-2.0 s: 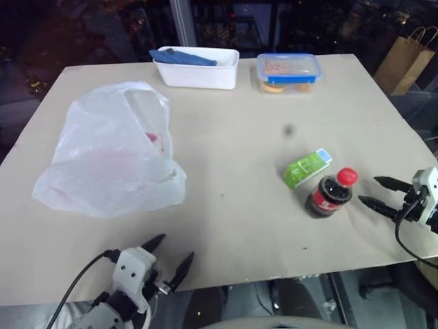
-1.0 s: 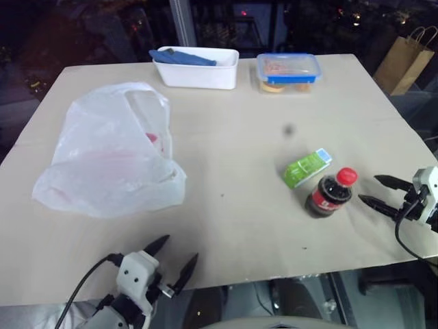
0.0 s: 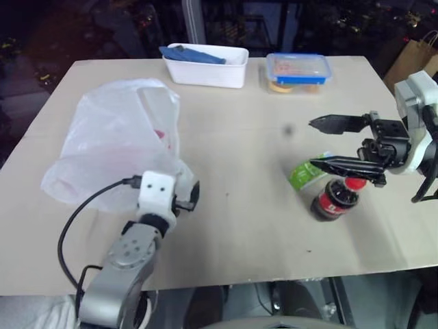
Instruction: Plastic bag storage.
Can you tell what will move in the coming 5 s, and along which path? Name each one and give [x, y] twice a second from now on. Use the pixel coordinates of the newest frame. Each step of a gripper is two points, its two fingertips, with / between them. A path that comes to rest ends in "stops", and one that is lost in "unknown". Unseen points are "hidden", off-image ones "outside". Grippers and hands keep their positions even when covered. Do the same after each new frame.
white plastic bag: [119, 149] [116, 149] [117, 143] [158, 121] [214, 122] [206, 140] [197, 145] [195, 143] [187, 142] [179, 142] [176, 140]
cola bottle with red cap: [337, 198] [337, 198] [337, 198] [339, 200] [340, 200] [337, 199] [330, 196] [323, 175] [278, 137] [210, 125] [193, 136]
left gripper: [166, 177]/[199, 180] [160, 183]/[175, 185] [166, 170]/[170, 171] [229, 135]/[233, 136] [280, 140]/[283, 143] [223, 170]/[227, 173] [161, 162]/[165, 164] [150, 157]/[153, 159] [145, 152]/[148, 154] [142, 146]/[145, 147] [126, 134]/[130, 135]
right gripper: [308, 123]/[309, 161] [306, 126]/[307, 164] [313, 126]/[311, 163] [349, 130]/[341, 160] [375, 152]/[364, 175] [364, 177]/[352, 201] [330, 181]/[322, 209] [324, 161]/[312, 183] [281, 127]/[265, 142] [209, 112]/[196, 126] [204, 112]/[187, 127]

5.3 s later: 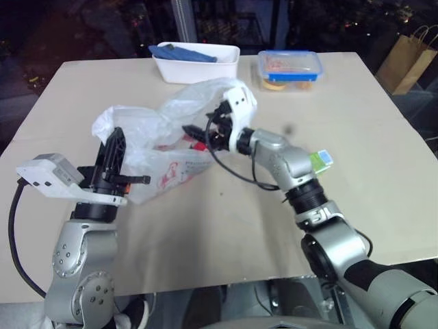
white plastic bag: [174, 139] [196, 141] [209, 145] [208, 146] [212, 146] [214, 148] [214, 151] [215, 151] [215, 151] [211, 143] [208, 143]
cola bottle with red cap: [183, 143] [202, 153] [217, 157] [223, 160] [225, 159] [223, 159] [222, 160] [222, 161] [224, 163] [225, 156] [224, 149]
green drink carton: [308, 169] [307, 167] [306, 167] hidden [313, 170] [310, 169] [312, 167] [316, 185] [272, 164] [207, 135] [198, 164]
left gripper: [117, 127]/[121, 127] [128, 126]/[132, 126] [141, 125]/[144, 126] [148, 126]/[152, 127] [150, 126]/[154, 127] [153, 129]/[157, 130] [154, 134]/[158, 135] [158, 135]/[162, 136] [166, 132]/[169, 133] [170, 135]/[174, 136] [163, 131]/[167, 132]
right gripper: [202, 112]/[182, 127] [252, 129]/[236, 152] [266, 150]/[256, 178] [254, 152]/[244, 180] [314, 118]/[302, 145] [322, 127]/[318, 157] [312, 150]/[312, 173] [318, 170]/[318, 193] [284, 147]/[276, 178] [209, 133]/[207, 146] [248, 114]/[240, 152]

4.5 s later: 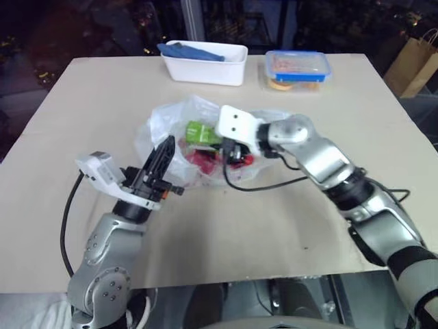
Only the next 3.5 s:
white plastic bag: [211, 143] [208, 143] [207, 145] [217, 108] [230, 78] [233, 98] [236, 118] [235, 126]
cola bottle with red cap: [225, 156] [224, 149] [223, 149] [225, 135] [233, 115] [250, 125] [268, 136] [274, 140]
green drink carton: [207, 135] [198, 164] [197, 165] [189, 149] [196, 118] [218, 118] [239, 118] [246, 118]
left gripper: [170, 135]/[174, 136] [163, 131]/[167, 132] [168, 135]/[172, 136] [152, 51]/[156, 53] [132, 14]/[138, 15] [135, 86]/[150, 90] [138, 158]/[162, 165] [145, 190]/[172, 202]
right gripper: [209, 133]/[207, 146] [248, 114]/[240, 152] [282, 135]/[274, 160] [308, 85]/[305, 97] [344, 45]/[341, 50] [351, 102]/[344, 110] [358, 159]/[347, 170] [361, 180]/[346, 197]

